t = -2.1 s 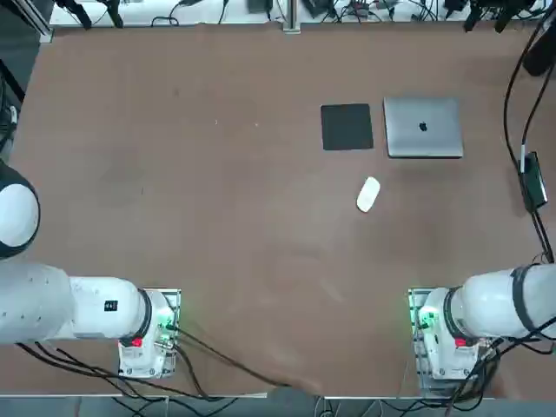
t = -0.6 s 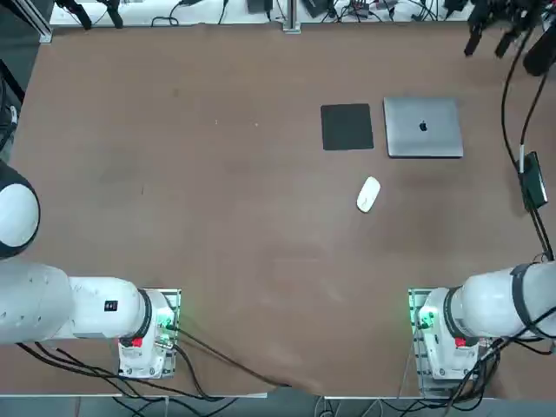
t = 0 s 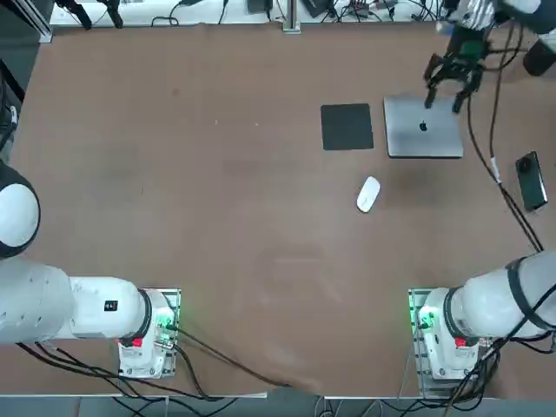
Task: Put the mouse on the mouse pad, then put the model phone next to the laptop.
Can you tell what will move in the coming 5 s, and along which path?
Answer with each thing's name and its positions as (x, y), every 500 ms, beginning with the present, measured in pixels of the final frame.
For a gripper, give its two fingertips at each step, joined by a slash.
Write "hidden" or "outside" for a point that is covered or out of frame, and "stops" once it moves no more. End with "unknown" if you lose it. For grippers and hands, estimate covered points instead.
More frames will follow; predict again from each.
white computer mouse: (368, 194) (368, 194) (368, 194) (368, 194) (368, 194) (367, 193) (366, 192) (365, 183) (360, 152) (356, 121) (353, 115)
right gripper: (427, 108)/(455, 113) (393, 137)/(417, 149) (366, 163)/(387, 179) (363, 176)/(382, 193) (360, 182)/(379, 199) (357, 187)/(376, 201) (357, 186)/(375, 198) (355, 178)/(373, 187) (351, 149)/(369, 154) (346, 120)/(365, 121) (344, 115)/(363, 115)

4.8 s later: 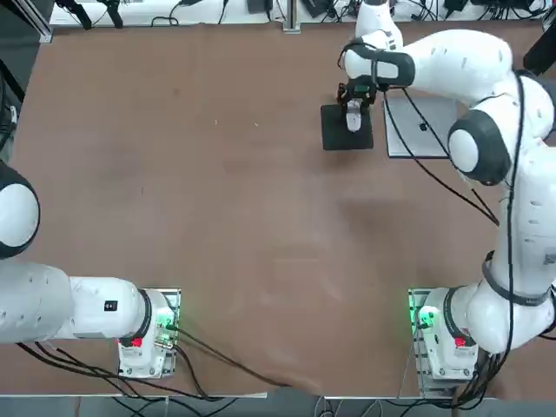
right gripper: (344, 115)/(363, 115) (343, 116)/(362, 116) (340, 116)/(359, 116) (337, 116)/(361, 117) (336, 114)/(362, 115) (373, 85)/(397, 87) (432, 78)/(458, 83) (496, 93)/(524, 98) (518, 136)/(544, 142) (526, 167)/(552, 175) (524, 171)/(550, 182)

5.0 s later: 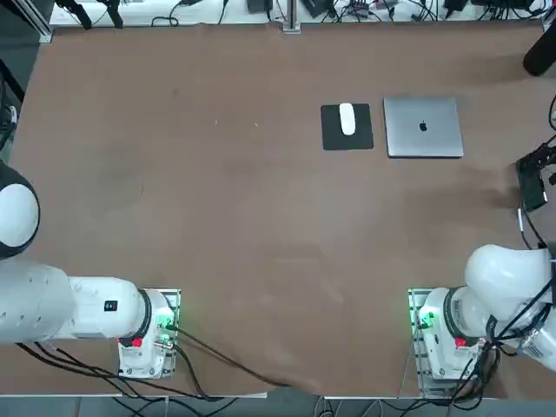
dark green model phone: (532, 181) (532, 181) (527, 166) (522, 151) (518, 136) (495, 119) (490, 122) (484, 123) (483, 127) (481, 130) (480, 132)
right gripper: (524, 171)/(550, 182) (523, 176)/(546, 186) (518, 162)/(540, 170) (514, 148)/(534, 155) (509, 134)/(528, 139) (486, 117)/(505, 120) (480, 121)/(500, 122) (476, 127)/(494, 123) (478, 126)/(495, 127) (481, 125)/(496, 130) (495, 129)/(511, 130)

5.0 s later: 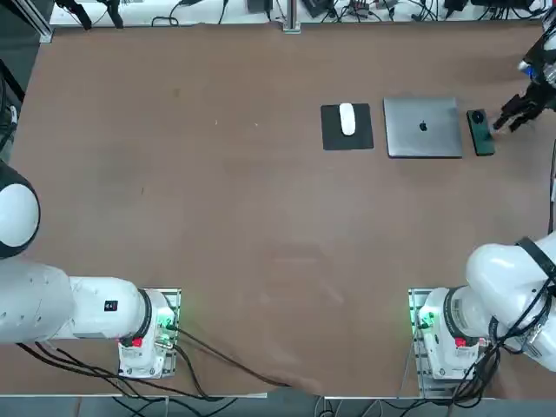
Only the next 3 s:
right gripper: (495, 129)/(511, 130) (502, 104)/(521, 101) (475, 71)/(498, 70) (479, 41)/(503, 42) (478, 24)/(506, 28) (477, 28)/(507, 32) (479, 36)/(511, 38)

